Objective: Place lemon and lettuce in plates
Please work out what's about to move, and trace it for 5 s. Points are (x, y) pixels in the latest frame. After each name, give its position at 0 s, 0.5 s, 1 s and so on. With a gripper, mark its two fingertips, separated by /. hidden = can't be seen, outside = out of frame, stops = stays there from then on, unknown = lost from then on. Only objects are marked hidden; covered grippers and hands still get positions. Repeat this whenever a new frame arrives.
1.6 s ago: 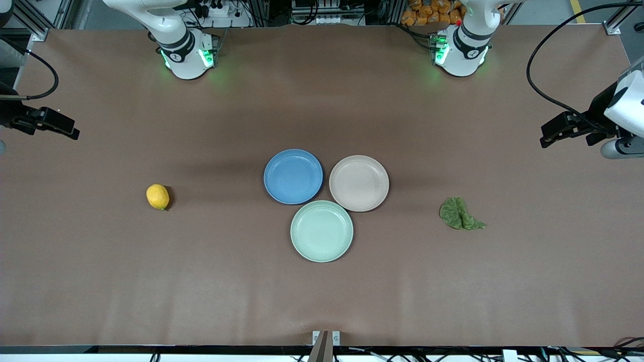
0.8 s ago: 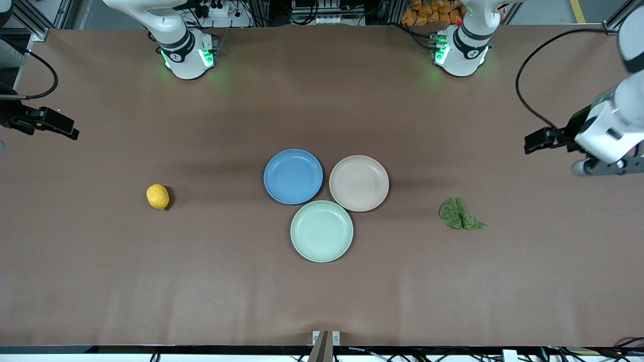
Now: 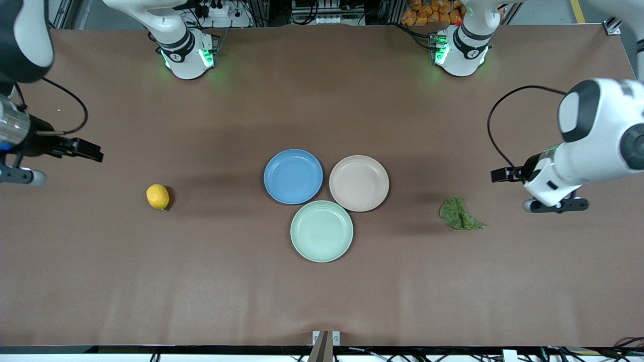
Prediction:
yellow lemon: (158, 197) (158, 197) (158, 197) (158, 197) (158, 198) (158, 199) (160, 199) (165, 199) (182, 197) (220, 192) (259, 186)
green lettuce leaf: (460, 214) (460, 214) (460, 214) (460, 214) (460, 214) (460, 216) (450, 219) (428, 215) (407, 208) (392, 201) (378, 193)
robot's left gripper: (494, 179)/(526, 177) (471, 191)/(499, 188) (460, 197)/(486, 195) (454, 204)/(479, 201) (453, 206)/(466, 205) (458, 207)/(459, 206) (447, 208)/(447, 208) (424, 205)/(424, 205) (398, 197)/(398, 197) (379, 190)/(379, 189) (372, 190)/(373, 190)
robot's right gripper: (64, 154)/(100, 158) (96, 174)/(128, 177) (121, 182)/(150, 184) (133, 192)/(161, 191) (142, 195)/(169, 194) (148, 196)/(173, 195) (154, 196)/(174, 195) (157, 194)/(173, 194) (177, 194)/(194, 193) (214, 192)/(230, 191) (255, 183)/(271, 182)

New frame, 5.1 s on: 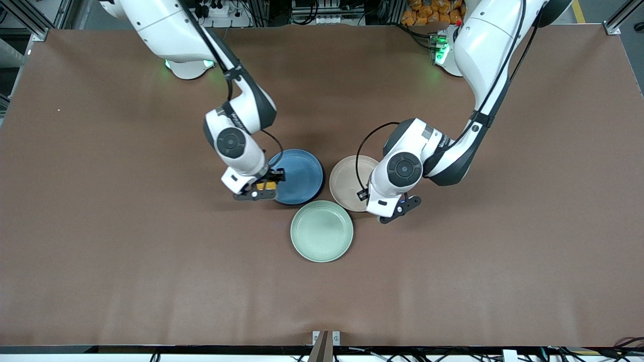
yellow lemon: (266, 185) (281, 183) (287, 181) stops
green lettuce leaf: (375, 192) (363, 184) (360, 179) stops
robot's left gripper: (371, 190)/(372, 190) (359, 182)/(359, 182) (359, 192)/(371, 183) (385, 212)/(410, 195) (449, 213)/(480, 199) (498, 176)/(535, 165) (499, 150)/(539, 141) (518, 141)/(559, 136) (526, 128)/(568, 124) stops
robot's right gripper: (261, 183)/(277, 182) (275, 181)/(291, 179) (279, 180)/(298, 179) (275, 184)/(301, 181) (253, 191)/(281, 188) (199, 197)/(228, 191) (147, 196)/(178, 193) (107, 181)/(141, 177) (88, 159)/(124, 155) (74, 144)/(112, 140) (54, 128)/(93, 126)

